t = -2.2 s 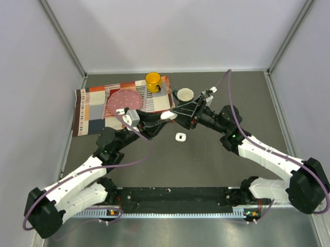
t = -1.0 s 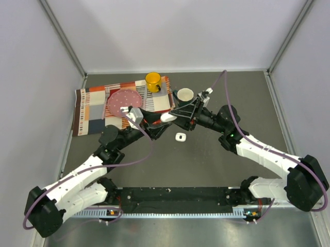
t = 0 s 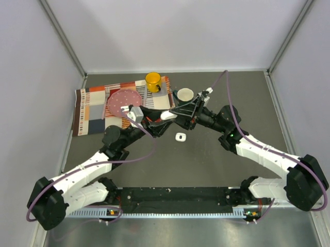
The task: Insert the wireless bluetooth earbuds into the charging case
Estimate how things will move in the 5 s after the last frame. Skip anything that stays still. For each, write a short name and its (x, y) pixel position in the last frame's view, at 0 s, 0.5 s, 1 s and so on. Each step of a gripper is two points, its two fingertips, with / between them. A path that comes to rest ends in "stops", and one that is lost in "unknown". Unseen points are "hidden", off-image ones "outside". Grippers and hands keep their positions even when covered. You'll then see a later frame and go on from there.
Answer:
white charging case: (168, 115) (168, 115) (168, 115) (168, 115) (169, 115) (167, 118) (171, 122) (172, 124) (173, 125) (174, 126) (172, 128)
robot's left gripper: (170, 110)/(175, 118) (172, 112)/(176, 118) (172, 112)/(176, 118) (172, 111)/(177, 118) (174, 113)/(176, 117) (171, 115)/(174, 120) (177, 120)/(179, 125) (179, 122)/(180, 127) (179, 122)/(180, 128) (180, 126)/(181, 132) (177, 128)/(178, 134)
robot's right gripper: (170, 111)/(169, 116) (170, 112)/(169, 117) (171, 111)/(169, 116) (171, 111)/(169, 116) (171, 110)/(169, 118) (186, 107)/(189, 108) (179, 120)/(189, 113) (176, 125)/(186, 116) (176, 124)/(188, 116) (178, 117)/(191, 111) (180, 112)/(194, 107)

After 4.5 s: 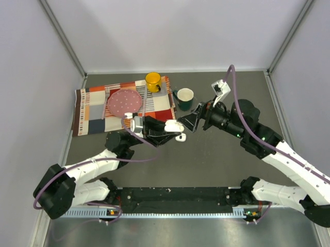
white charging case: (174, 126) (172, 128) (170, 127) (167, 127) (164, 127) stops
robot's left gripper: (180, 126)/(180, 132) (177, 128)/(178, 134) (175, 127)/(176, 133) (171, 127)/(172, 133) (169, 127)/(170, 132) stops
robot's right gripper: (178, 117)/(191, 111) (181, 111)/(195, 107) (201, 102)/(216, 105) (219, 109)/(232, 119) (222, 121)/(231, 130) (218, 121)/(224, 128) (220, 115)/(225, 120) (222, 115)/(226, 118) (220, 115)/(224, 118) (219, 116)/(221, 118) (218, 116)/(221, 119)

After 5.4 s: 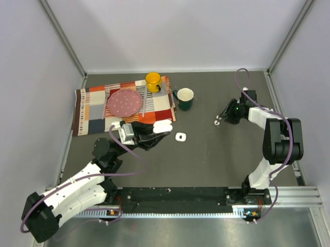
white earbud: (219, 117) (219, 117) (219, 117) (218, 117) (220, 121) (226, 134) (227, 135) (227, 135) (227, 135) (226, 136) (223, 138)
robot's right gripper: (220, 117)/(225, 120) (220, 114)/(224, 116) (219, 115)/(223, 117) (219, 116)/(221, 116) (222, 122)/(223, 122) (229, 134)/(231, 137) (231, 130)/(236, 136) (226, 129)/(230, 131) (227, 133)/(230, 134) (226, 133)/(229, 134) (223, 136)/(227, 139)

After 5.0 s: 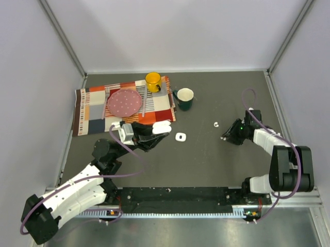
robot's right gripper: (223, 136)/(227, 140) (225, 127)/(230, 130) (226, 134)/(230, 136) (225, 134)/(229, 136) (224, 134)/(226, 135) (225, 140)/(225, 141) (224, 138)/(227, 143) (222, 130)/(226, 132) (219, 137)/(222, 138) stops

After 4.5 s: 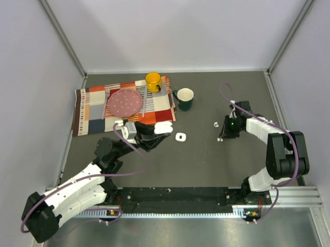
white earbud: (220, 139) (220, 141) (217, 141) (217, 144) (216, 144) (213, 144) (212, 144) (211, 145) (209, 135) (203, 120) (191, 115)
robot's left gripper: (168, 128)/(170, 133) (168, 128)/(170, 133) (168, 128)/(170, 133) (168, 128)/(170, 133) (168, 128)/(170, 133) (169, 128)/(171, 133) (169, 128)/(171, 133) (169, 128)/(171, 133) (169, 128)/(171, 133) (173, 130)/(175, 134) (175, 129)/(176, 133)
robot's right gripper: (220, 137)/(222, 137) (220, 139)/(223, 140) (220, 140)/(220, 140) (219, 143)/(221, 143) (218, 143)/(219, 143) (215, 143)/(217, 143) (213, 143)/(214, 143) (214, 145)/(214, 145) (216, 137)/(216, 137) (210, 111)/(210, 111) (191, 115)/(191, 115)

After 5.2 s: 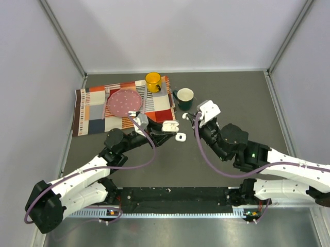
white charging case: (170, 126) (170, 124) (169, 123) (169, 123) (169, 123) (168, 122) (164, 121) (161, 121) stops
white earbud: (185, 116) (177, 118) (175, 120) (173, 121) (173, 121) (171, 121) (168, 120) (165, 120) (163, 120) stops
robot's left gripper: (174, 128)/(176, 132) (174, 126)/(176, 130) (174, 124)/(176, 129) (174, 125)/(176, 129) (174, 124)/(175, 129) (173, 123)/(175, 128) (168, 119)/(171, 123) (164, 121)/(167, 126) stops
robot's right gripper: (189, 113)/(189, 113) (181, 116)/(181, 116) (177, 119)/(177, 119) (175, 121)/(175, 121) (177, 120)/(177, 120) (175, 122)/(175, 122) (173, 129)/(175, 128) (183, 121)/(198, 115) (209, 110)/(226, 113) (207, 116)/(223, 123) (217, 119)/(229, 126)

